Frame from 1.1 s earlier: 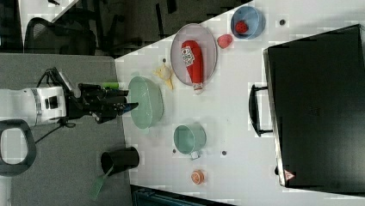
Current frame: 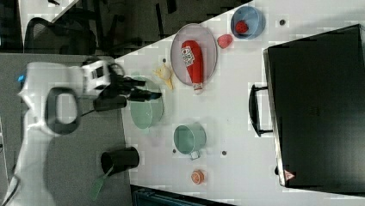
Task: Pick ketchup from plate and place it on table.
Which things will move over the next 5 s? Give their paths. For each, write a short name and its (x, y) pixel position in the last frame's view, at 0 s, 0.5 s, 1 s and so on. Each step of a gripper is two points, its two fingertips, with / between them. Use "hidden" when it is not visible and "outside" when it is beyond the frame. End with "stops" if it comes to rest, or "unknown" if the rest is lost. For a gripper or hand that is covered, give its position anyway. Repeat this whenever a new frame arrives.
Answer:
red ketchup bottle: (193, 64) (193, 64) (193, 64) (193, 64) (191, 63) (189, 62) (186, 62) (168, 66) (150, 71) (186, 104) (205, 116)
black robot gripper: (161, 95)/(145, 83) (177, 80)/(165, 73) (190, 67)/(182, 64) (193, 62)/(186, 59) (195, 62)/(188, 59) (197, 61)/(189, 58) (198, 61)/(190, 58) (181, 66)/(173, 64) (165, 71)/(156, 69) (199, 105)/(189, 101) (210, 116)/(197, 111)

